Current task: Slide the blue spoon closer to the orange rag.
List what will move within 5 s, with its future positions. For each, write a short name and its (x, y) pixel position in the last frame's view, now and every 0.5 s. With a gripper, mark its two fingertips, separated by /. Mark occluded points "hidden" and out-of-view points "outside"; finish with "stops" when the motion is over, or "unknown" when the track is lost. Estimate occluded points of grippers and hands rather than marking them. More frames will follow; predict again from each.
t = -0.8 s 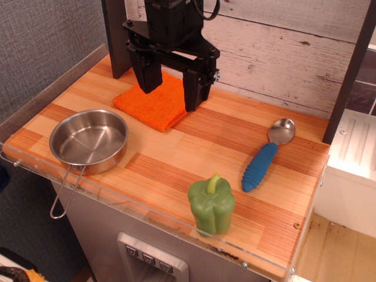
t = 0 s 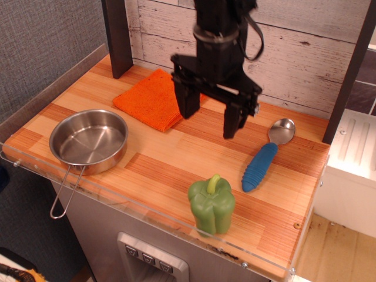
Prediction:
blue-handled spoon: (268, 154) (268, 154) (268, 154) (271, 156) (251, 130) (212, 117) (186, 128) (178, 140) stops
black robot gripper: (187, 116)/(230, 136) (222, 136)/(263, 156) (243, 153)/(277, 170) (255, 161)/(278, 173) (239, 134)/(259, 145) (199, 121)/(219, 131) (173, 133)/(192, 143) (164, 145)/(182, 155) (160, 133)/(192, 148) (158, 108)/(197, 125) (157, 90)/(199, 107)

